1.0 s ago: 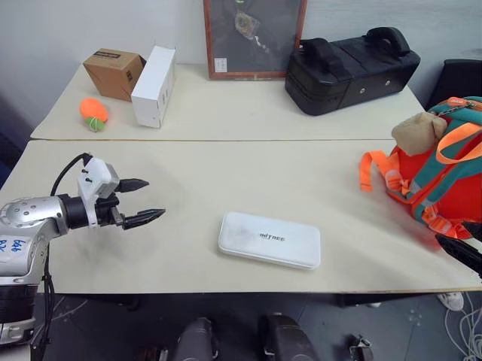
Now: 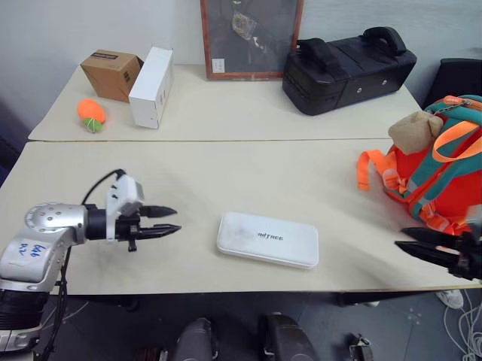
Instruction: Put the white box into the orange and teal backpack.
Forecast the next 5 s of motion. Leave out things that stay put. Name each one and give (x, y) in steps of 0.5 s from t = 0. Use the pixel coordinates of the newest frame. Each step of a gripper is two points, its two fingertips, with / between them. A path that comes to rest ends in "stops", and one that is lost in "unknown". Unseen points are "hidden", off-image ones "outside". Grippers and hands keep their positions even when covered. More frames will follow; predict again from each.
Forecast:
white flat box: (270, 240) (271, 239) (277, 235) (277, 232) (279, 227) (277, 221) (262, 207) (238, 183) (232, 163) (225, 151) (221, 139)
orange and teal backpack: (447, 168) (447, 168) (447, 168) (447, 168) (447, 168) (447, 168) (447, 168) (447, 168) (446, 167) (439, 161) (419, 160)
beige plush zipper charm: (416, 133) (416, 133) (416, 133) (416, 133) (416, 133) (416, 133) (416, 133) (416, 133) (415, 132) (407, 126) (375, 136)
left gripper: (182, 227)/(178, 212) (212, 235)/(210, 233) (223, 237)/(221, 233) (216, 236)/(211, 228) (249, 226)/(244, 228) (270, 219)/(265, 226) (250, 211)/(247, 217) (225, 192)/(222, 198) (222, 172)/(220, 179) (216, 161)/(214, 168) (213, 149)/(211, 154)
right gripper: (394, 243)/(400, 230) (337, 253)/(339, 251) (327, 239)/(328, 236) (327, 232)/(328, 230) (326, 232)/(328, 230) (324, 233)/(326, 230) (338, 230)/(344, 228) (414, 210)/(441, 210) (407, 170)/(443, 179) (386, 156)/(409, 162) (359, 164)/(370, 166)

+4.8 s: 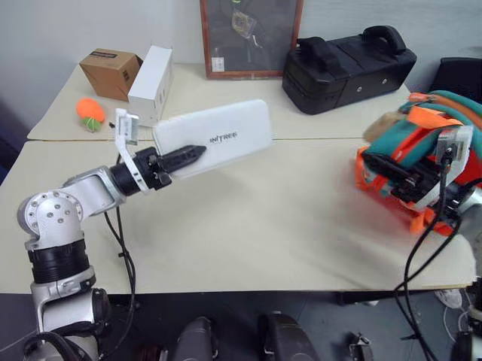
white flat box: (213, 138) (234, 140) (254, 141) (282, 146) hidden hidden hidden hidden hidden hidden hidden
orange and teal backpack: (429, 158) (403, 163) (376, 168) (358, 172) (346, 167) (342, 162) (342, 162) (338, 165) (343, 167) (349, 166) (343, 163)
beige plush zipper charm: (386, 130) (358, 144) (330, 158) (307, 170) (287, 165) (278, 162) (281, 158) (254, 141) (244, 156) (254, 190) (248, 186)
left gripper: (206, 148)/(205, 156) (223, 150)/(221, 151) (239, 152)/(238, 146) (266, 158)/(265, 145) (265, 163)/(268, 132) (277, 171)/(272, 130) (282, 173)/(275, 145) (248, 153)/(245, 138) (237, 165)/(233, 152) (238, 201)/(232, 184) (187, 212)/(178, 184)
right gripper: (361, 155)/(374, 158) (355, 177)/(364, 177) (348, 199)/(355, 196) (338, 216)/(342, 211) (320, 212)/(324, 207) (308, 206)/(312, 202) (304, 203)/(309, 199) (318, 207)/(322, 203) (325, 207)/(329, 203) (336, 203)/(341, 196) (393, 205)/(403, 180)

